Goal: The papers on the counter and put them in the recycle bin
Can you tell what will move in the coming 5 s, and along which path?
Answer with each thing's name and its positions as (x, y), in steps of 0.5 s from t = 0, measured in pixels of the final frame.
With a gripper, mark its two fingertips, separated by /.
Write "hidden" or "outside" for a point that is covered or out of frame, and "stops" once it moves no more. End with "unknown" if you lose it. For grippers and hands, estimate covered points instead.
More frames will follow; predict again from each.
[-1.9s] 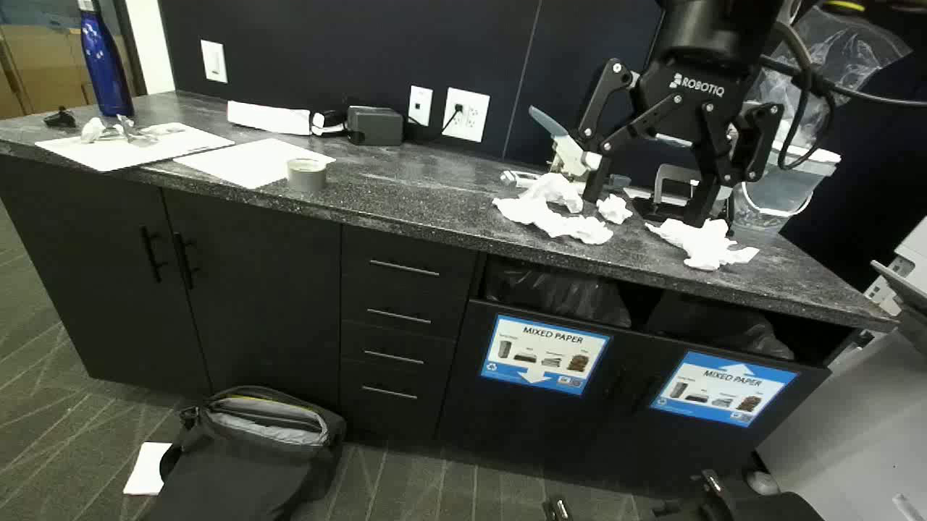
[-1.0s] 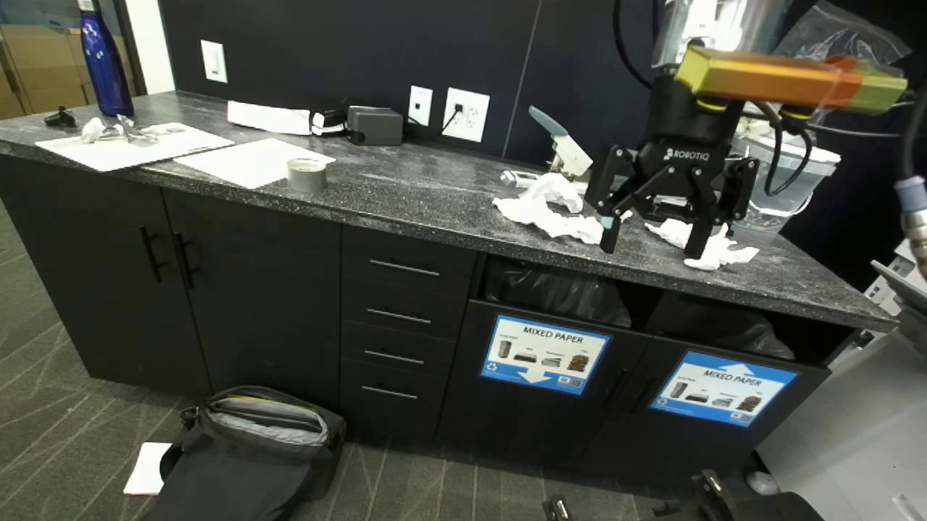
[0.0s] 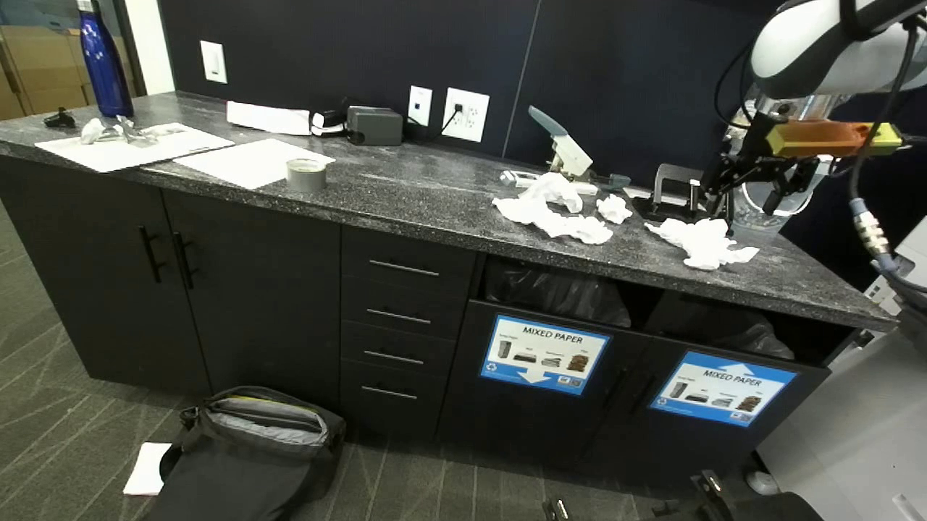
crumpled white paper: (720, 253) (720, 253) (718, 253) (717, 257) (716, 262) (716, 267) (681, 296) (638, 331) (592, 371) (562, 382) hidden
gripper: (765, 211)/(713, 212) (744, 234)/(702, 231) (731, 252)/(693, 248) (721, 261)/(688, 259) (712, 262)/(700, 261) (712, 279)/(703, 279) (675, 319)/(664, 318) (639, 346)/(628, 345) (588, 387)/(580, 387) (558, 389)/(550, 388) (540, 335)/(533, 333)

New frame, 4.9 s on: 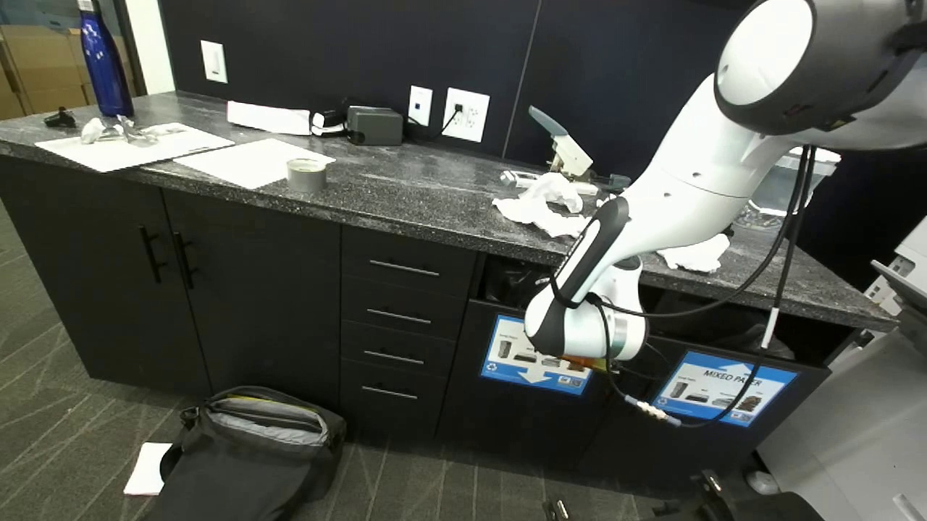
gripper: (542, 351)/(535, 349) (538, 316)/(532, 314) (541, 287)/(534, 284) (540, 291)/(534, 288) (551, 302)/(530, 294) (562, 301)/(528, 294) (558, 320)/(518, 317) (607, 267)/(563, 258) (679, 198)/(636, 182) (680, 211)/(647, 190) (664, 224)/(646, 201)

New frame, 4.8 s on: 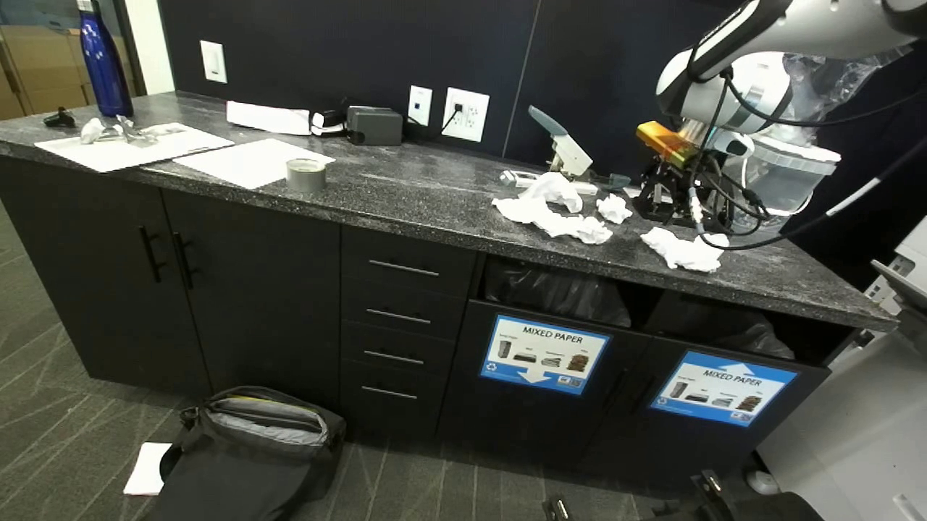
large crumpled white paper: (688, 250) (688, 250) (688, 250) (688, 250) (687, 248) (680, 254) (669, 267) (658, 280) (672, 352) (635, 406) (597, 369)
gripper: (668, 223)/(643, 201) (659, 224)/(645, 203) (663, 228)/(651, 209) (671, 244)/(661, 226) (663, 259)/(656, 246) (663, 254)/(660, 250) (647, 260)/(641, 256) (644, 294)/(634, 290) (679, 366)/(666, 363) (654, 434)/(642, 432) (617, 389)/(607, 392)

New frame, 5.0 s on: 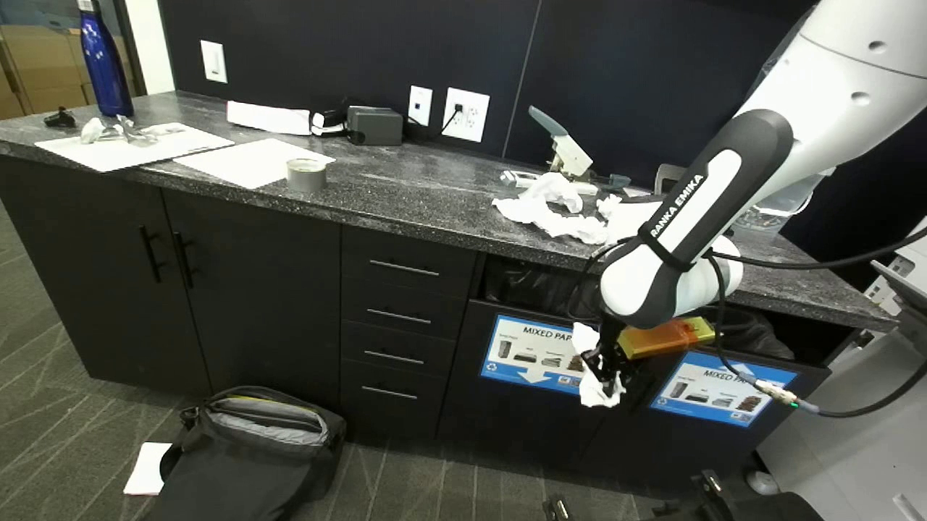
large crumpled white paper: (597, 369) (589, 347) (581, 326) (574, 305) hidden hidden hidden hidden hidden hidden hidden
gripper: (617, 389)/(607, 392) (596, 334)/(587, 336) (587, 321)/(579, 321) (581, 315)/(574, 315) (580, 312)/(573, 311) (574, 305)/(565, 305) (579, 303)/(551, 302) (585, 307)/(549, 305) (587, 318)/(547, 315) (611, 231)/(568, 221) (620, 171)/(580, 161)

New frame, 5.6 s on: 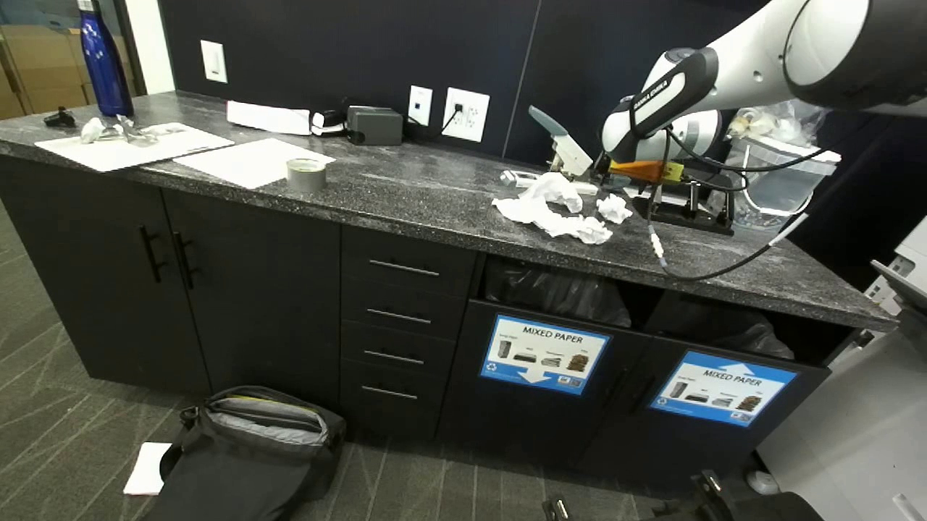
small crumpled white paper: (614, 210) (614, 210) (614, 210) (614, 210) (616, 211) (633, 228) (638, 240) (645, 257) (647, 289) (634, 354) (609, 401)
gripper: (638, 190)/(603, 183) (640, 204)/(607, 197) (637, 217)/(605, 209) (623, 220)/(608, 217) (620, 221)/(615, 221) (641, 238)/(635, 238) (644, 253)/(638, 253) (653, 272)/(646, 271) (659, 301)/(652, 301) (647, 369)/(640, 368) (621, 426)/(614, 426)

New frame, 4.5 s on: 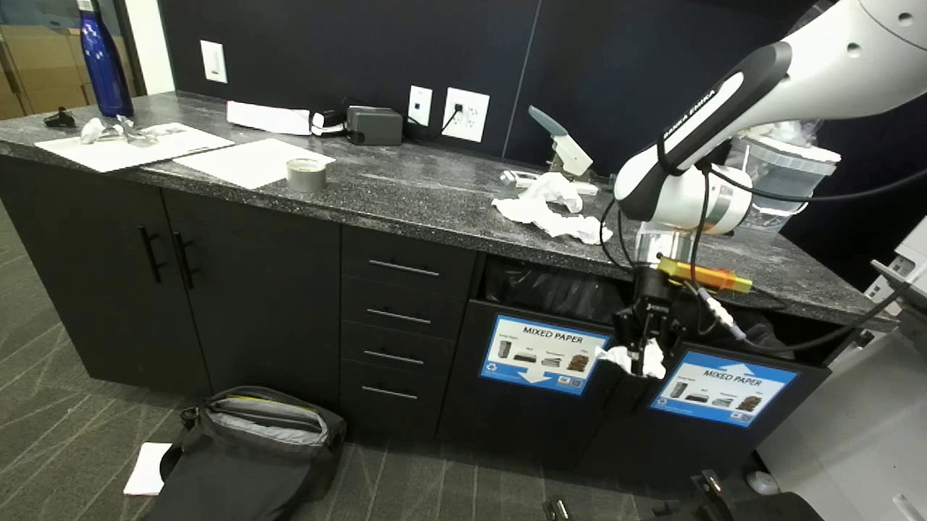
small crumpled white paper: (633, 359) (607, 404) (586, 364) (565, 318) hidden hidden hidden hidden hidden hidden hidden
gripper: (646, 376)/(639, 375) (618, 425)/(611, 425) (565, 399)/(559, 399) (545, 355)/(539, 353) (548, 311)/(542, 309) (555, 298)/(550, 295) (567, 291)/(561, 288) (574, 296)/(551, 283) (569, 301)/(538, 287) (580, 319)/(544, 306) (607, 323)/(564, 316)

